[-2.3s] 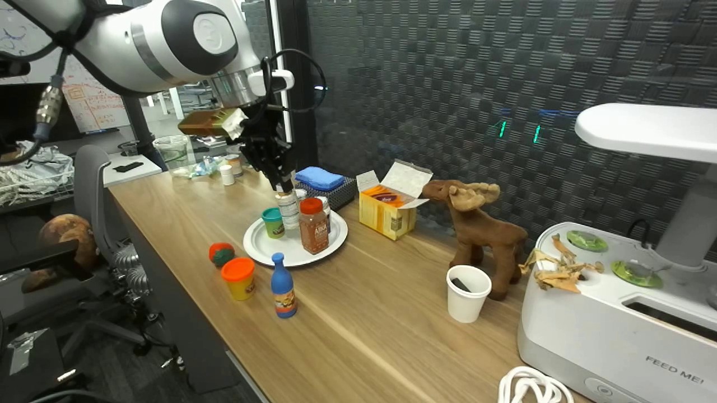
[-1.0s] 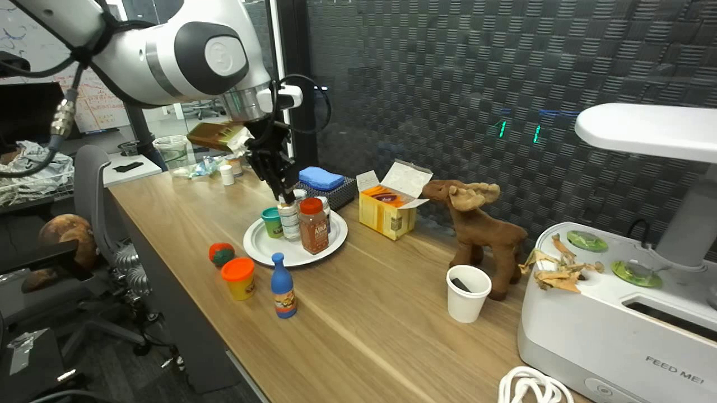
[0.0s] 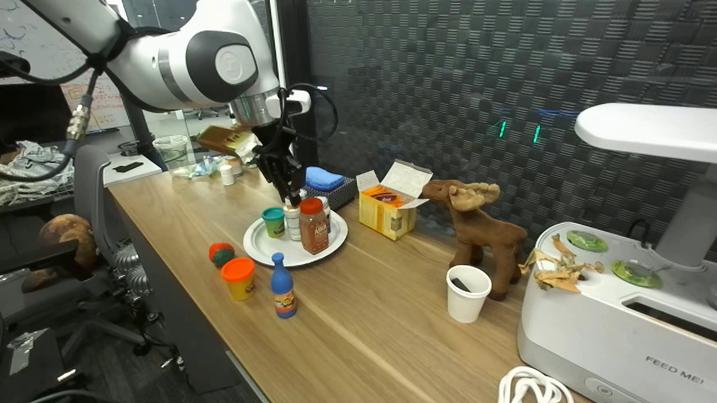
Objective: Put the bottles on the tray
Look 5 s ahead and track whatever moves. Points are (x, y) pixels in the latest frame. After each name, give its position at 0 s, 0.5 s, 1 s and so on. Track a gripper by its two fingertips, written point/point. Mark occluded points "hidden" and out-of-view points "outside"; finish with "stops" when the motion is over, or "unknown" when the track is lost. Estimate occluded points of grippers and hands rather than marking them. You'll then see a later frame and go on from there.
yellow tub with orange lid: (239, 279) (239, 279) (239, 279) (239, 279) (239, 279) (239, 279) (239, 279) (239, 279) (239, 279) (242, 276) (250, 267)
gripper: (296, 203)/(288, 200) (302, 203)/(289, 198) (306, 188)/(280, 179) (280, 182)/(254, 171) (239, 230)/(219, 208) (230, 264)/(213, 235) (235, 283)/(215, 254) (243, 285)/(219, 258) (249, 282)/(224, 256) (249, 280)/(233, 266) (255, 264)/(239, 253)

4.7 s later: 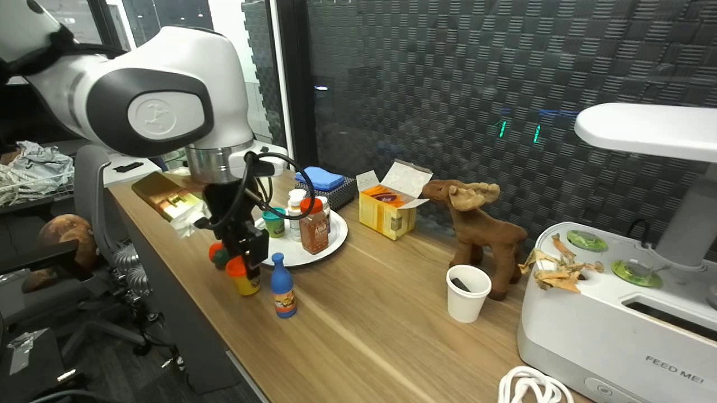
yellow tub with orange lid: (244, 274) (255, 261) (266, 247) (277, 234) (283, 238) (288, 241) stops
gripper: (253, 276)/(237, 264) (258, 247)/(241, 238) (274, 229)/(257, 221) (285, 236)/(268, 228) (287, 242)/(270, 234) (296, 241)/(279, 233) (304, 234)/(277, 222) (312, 213)/(282, 202) (296, 206)/(269, 192) (274, 236)/(255, 211) (275, 255)/(258, 224)

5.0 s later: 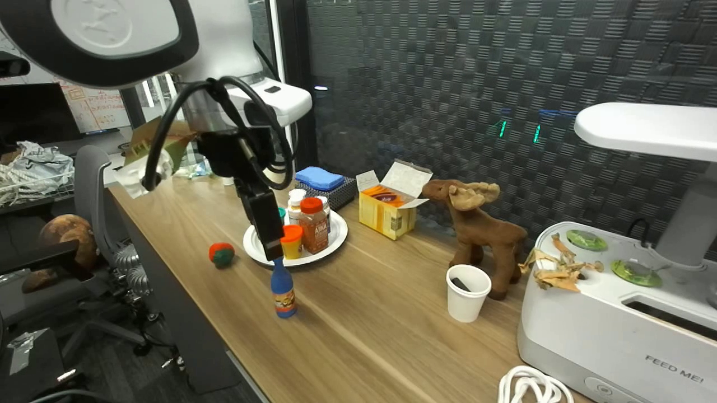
blue toy bottle: (282, 289) (282, 289) (282, 289) (283, 288) (291, 272) (272, 226) (254, 222) (257, 223) (265, 222) (271, 222) (276, 222)
gripper: (275, 255)/(258, 224) (283, 271)/(266, 238) (289, 265)/(276, 243) (282, 265)/(279, 258) (290, 247)/(286, 241) (268, 200)/(264, 196) (251, 201)/(245, 198) (258, 203)/(252, 200) (264, 200)/(258, 197) (273, 202)/(267, 200) (277, 202)/(270, 200)

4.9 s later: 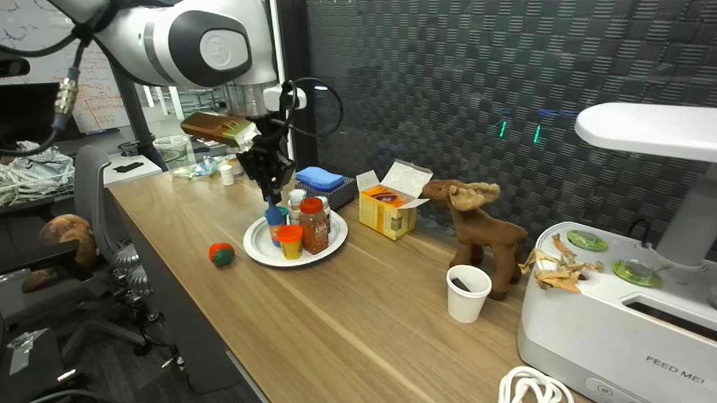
gripper: (277, 202)/(270, 200) (278, 202)/(272, 200) (279, 201)/(272, 199) (283, 202)/(265, 196) (287, 198)/(257, 188) (292, 180)/(263, 173) (256, 203)/(232, 191) (225, 246)/(203, 223) (216, 262)/(194, 237) (220, 264)/(196, 241) (223, 262)/(202, 243)

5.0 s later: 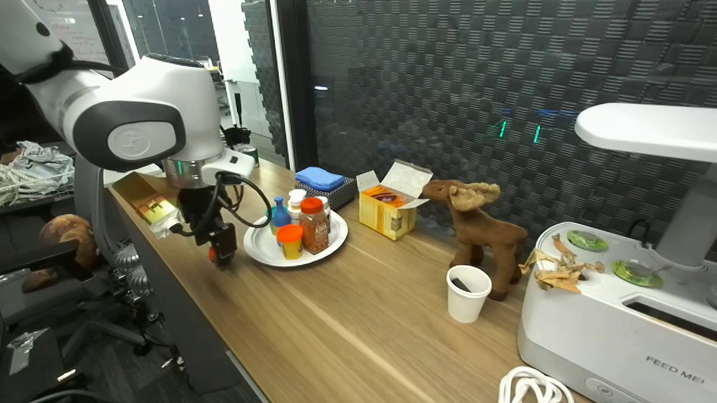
red and green plush fruit: (221, 254) (228, 248) (227, 246) (227, 245) (227, 245) (226, 244) (225, 240) (224, 226) (234, 231) (234, 239) (235, 232)
gripper: (223, 262)/(202, 243) (218, 262)/(210, 256) (219, 262)/(211, 257) (232, 259)/(206, 248) (238, 250)/(207, 239) (244, 247)/(213, 238) (238, 239)/(221, 234) (236, 223)/(218, 219) (249, 227)/(230, 226) (247, 233)/(227, 234) (248, 224)/(229, 228)

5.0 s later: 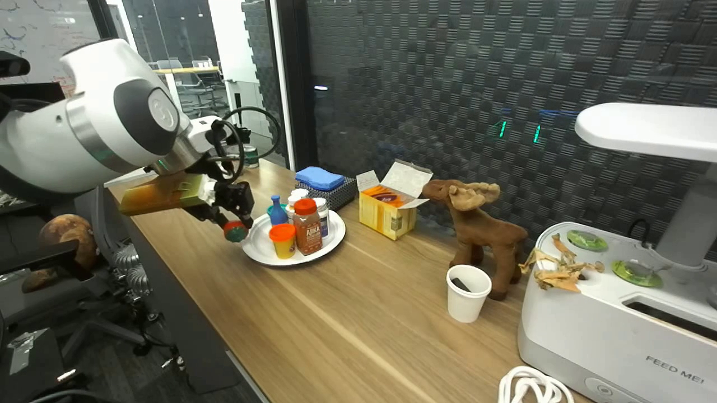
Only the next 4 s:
red and green plush fruit: (235, 232) (231, 233) (239, 226) (245, 222) (260, 236) (264, 242) stops
gripper: (248, 224)/(229, 228) (241, 226)/(221, 230) (255, 214)/(236, 217) (261, 211)/(242, 215) (262, 211)/(235, 215) (265, 203)/(230, 210) (253, 247)/(219, 243) (245, 249)/(218, 234) (238, 168)/(212, 155)

